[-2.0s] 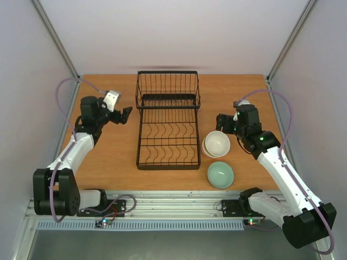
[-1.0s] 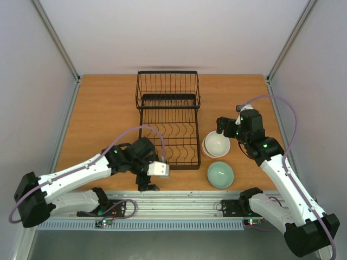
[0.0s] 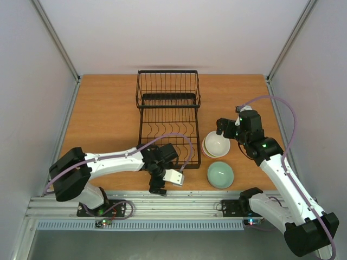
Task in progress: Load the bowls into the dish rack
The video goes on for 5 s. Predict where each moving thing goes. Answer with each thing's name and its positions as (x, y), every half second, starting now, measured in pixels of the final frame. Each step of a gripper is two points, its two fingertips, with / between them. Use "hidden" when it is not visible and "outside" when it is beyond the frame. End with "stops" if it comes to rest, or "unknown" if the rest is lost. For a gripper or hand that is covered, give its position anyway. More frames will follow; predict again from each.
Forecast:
black wire dish rack: (168, 119) (170, 107) (170, 104) stops
cream bowl: (217, 144) (217, 144) (217, 144) (217, 144) (217, 144) (217, 144) (217, 142) (214, 141) (201, 141) (189, 135) (180, 132)
robot's left gripper: (173, 177)/(167, 196) (174, 159)/(171, 178) (177, 145)/(177, 165) (172, 129)/(180, 148) (168, 126)/(178, 144) (166, 125)/(176, 142) (166, 124)/(177, 141) (171, 113)/(184, 130) (174, 120)/(182, 131) (173, 120)/(181, 131) (175, 128)/(180, 134)
robot's right gripper: (215, 128)/(234, 118) (214, 129)/(233, 119) (220, 128)/(240, 121) (221, 134)/(236, 129) (223, 144)/(232, 140) (225, 145)/(227, 144) (225, 142)/(226, 142) (228, 138)/(229, 137) (211, 139)/(211, 139) (198, 132)/(199, 131) (191, 127)/(192, 127)

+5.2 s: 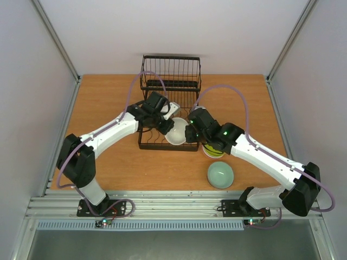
cream bowl: (177, 131) (173, 129) (168, 125) (163, 121) (162, 120) (162, 120) (166, 118) (180, 113) hidden hidden hidden
robot's left gripper: (175, 126)/(175, 127) (172, 131)/(172, 132) (159, 121)/(159, 121) (164, 122)/(164, 122) (163, 120)/(163, 121) (163, 122)/(163, 122) (162, 117)/(165, 118) (137, 109)/(151, 114) (137, 110)/(151, 115) (139, 110)/(152, 115) (140, 113)/(152, 117)
robot's right gripper: (187, 130)/(188, 130) (183, 129)/(196, 117) (166, 134)/(179, 118) (163, 134)/(175, 119) (160, 132)/(171, 117) (160, 130)/(168, 121) (161, 128)/(171, 118) (175, 124)/(184, 113) (179, 121)/(188, 109) (181, 119)/(190, 108) (181, 118)/(190, 108)

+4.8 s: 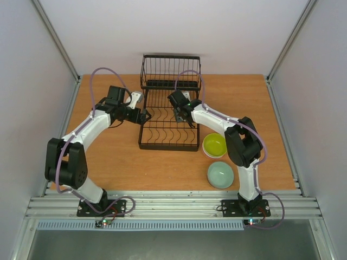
lime green bowl: (215, 145) (215, 145) (215, 145) (215, 145) (215, 145) (215, 145) (213, 142) (214, 132) (184, 122) (167, 118) (157, 122)
robot's left gripper: (139, 111)/(152, 116) (140, 113)/(153, 118) (140, 113)/(153, 118) (142, 113)/(154, 118) (142, 114)/(154, 118) (142, 114)/(153, 119) (142, 114)/(153, 119) (143, 115)/(154, 120) (148, 114)/(159, 120) (151, 116)/(161, 122) (153, 120)/(153, 120)
robot's right gripper: (181, 118)/(190, 108) (183, 122)/(196, 108) (187, 115)/(202, 102) (217, 142)/(227, 136) (224, 152)/(233, 148) (220, 149)/(226, 147) (222, 147)/(223, 147) (225, 133)/(225, 133) (194, 120)/(194, 120) (176, 116)/(176, 116) (167, 118)/(167, 118)

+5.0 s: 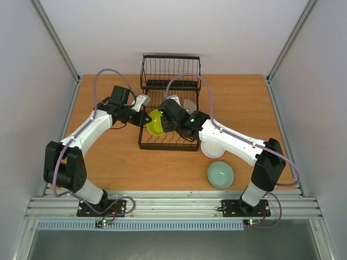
lime green bowl: (157, 122) (159, 125) (162, 127) (160, 127) (160, 126) (160, 126) (165, 118) (173, 114) hidden hidden hidden
robot's left gripper: (153, 119)/(153, 119) (155, 121)/(155, 121) (158, 123)/(158, 123) (156, 122)/(156, 123) (156, 122)/(156, 122) (155, 120)/(157, 122) (142, 111)/(156, 119) (140, 110)/(154, 117) (141, 110)/(155, 118) stops
robot's right gripper: (167, 118)/(167, 118) (164, 122)/(174, 111) (165, 125)/(174, 114) (164, 132)/(172, 119) (161, 134)/(166, 122) (162, 131)/(165, 124) (158, 121)/(166, 113) (167, 119)/(174, 109) (169, 116)/(176, 106) (173, 117)/(178, 107) (173, 116)/(179, 107)

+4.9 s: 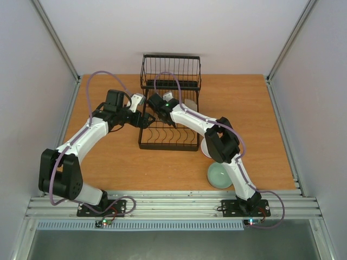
white bowl: (213, 146) (213, 146) (214, 146) (215, 146) (215, 146) (215, 146) (215, 146) (215, 143) (215, 138) (208, 132) (183, 128)
robot's right gripper: (173, 116)/(179, 107) (172, 118)/(179, 106) (176, 115)/(182, 102) (181, 114)/(189, 102) (184, 114)/(195, 104) (214, 137)/(224, 131) (221, 149)/(227, 146) (222, 150)/(224, 149) (224, 148)/(225, 148) (219, 133)/(220, 133) (192, 124)/(192, 123)

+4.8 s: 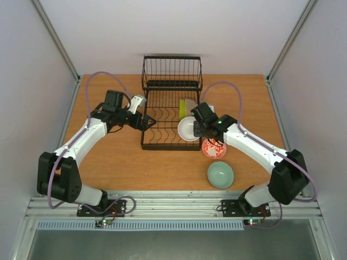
white bowl: (190, 129) (168, 125) (154, 122) (151, 124) (153, 124) (151, 124) (150, 123) (149, 124) (157, 117) (168, 109) (169, 109)
robot's left gripper: (144, 114)/(157, 122) (144, 114)/(156, 121) (146, 116)/(154, 121) (148, 119)/(149, 120) (152, 120)/(153, 120) (150, 120)/(150, 120) (149, 117)/(149, 118) (148, 119)/(149, 119) (144, 115)/(155, 123) (141, 111)/(153, 119) (141, 111)/(153, 119)
robot's right gripper: (200, 128)/(200, 128) (178, 122)/(178, 122) (164, 119)/(164, 119) (157, 119)/(160, 116) (158, 123)/(166, 115) (154, 128)/(160, 118) (152, 130)/(157, 120) (151, 129)/(154, 123) (155, 129)/(160, 122) (160, 112)/(169, 104) (163, 116)/(170, 107)

